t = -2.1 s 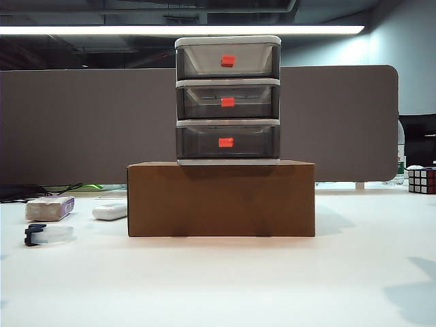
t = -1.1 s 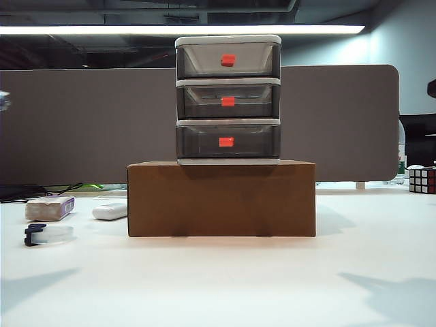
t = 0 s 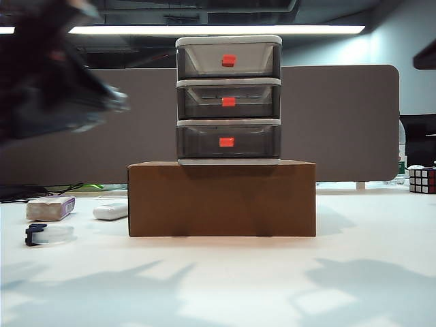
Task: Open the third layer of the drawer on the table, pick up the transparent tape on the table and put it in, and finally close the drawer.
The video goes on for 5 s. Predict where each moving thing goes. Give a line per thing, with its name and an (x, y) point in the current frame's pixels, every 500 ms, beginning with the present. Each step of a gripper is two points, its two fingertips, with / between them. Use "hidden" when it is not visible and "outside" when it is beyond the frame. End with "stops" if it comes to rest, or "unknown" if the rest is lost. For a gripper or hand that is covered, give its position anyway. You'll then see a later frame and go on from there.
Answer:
robot's left gripper: (97, 112)/(119, 98) (200, 120)/(225, 110) (215, 135)/(240, 132) (213, 143)/(237, 141) (215, 144)/(238, 141) (228, 145)/(230, 144) (229, 145)/(232, 144) (223, 146)/(226, 146) (123, 76)/(127, 75) (46, 126)/(49, 125) outside/(6, 149)
robot's right gripper: (422, 60)/(422, 60) (377, 58)/(377, 58) (340, 60)/(342, 61) (331, 62)/(333, 63) (331, 62)/(333, 63) (323, 52)/(324, 52) (266, 70)/(266, 70) (262, 74)/(262, 74) (261, 72)/(261, 72) (259, 65)/(259, 65) (261, 58)/(261, 58)

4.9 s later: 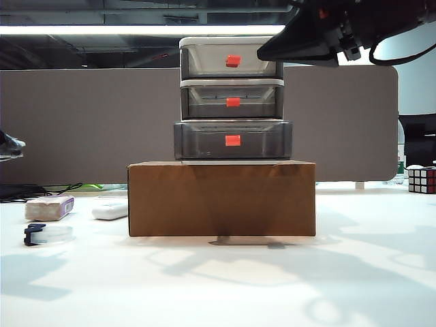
transparent tape roll with dark blue cutter: (49, 234) (49, 234) (49, 234) (49, 234) (49, 234) (49, 234) hidden hidden hidden (199, 59) (216, 102)
robot's left gripper: (3, 151)/(14, 148) outside/(13, 200) outside/(35, 223) (23, 232)/(61, 244) (31, 237)/(61, 241) (43, 238)/(70, 243) (45, 240)/(65, 248) (47, 240)/(64, 247) (87, 139)/(103, 141) (182, 55)/(201, 56) (206, 100)/(225, 108)
robot's right gripper: (261, 56)/(261, 56) (263, 69)/(263, 69) (258, 64)/(258, 64) (255, 61)/(255, 61) (256, 64)/(256, 64) (256, 64)/(256, 64) (256, 64)/(256, 64) (256, 64)/(256, 64) (258, 48)/(258, 48) stops

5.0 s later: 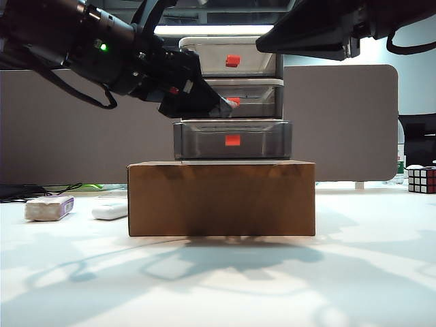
transparent tape roll with dark blue cutter: (217, 104) (214, 101) (213, 137) (208, 136) stops
robot's left gripper: (206, 99)/(225, 108) (205, 93)/(224, 103) (206, 99)/(233, 113) (212, 95)/(232, 83) (195, 139)/(207, 137) (211, 151)/(217, 151) (213, 138)/(214, 138) (80, 39)/(81, 38) (2, 83)/(4, 82) outside outside
robot's right gripper: (259, 46)/(259, 46) (260, 47)/(260, 47) (260, 49)/(260, 49) (260, 50)/(260, 50) (263, 44)/(263, 44) (278, 4)/(278, 4) (285, 18)/(285, 18) (382, 6)/(382, 6) outside outside outside

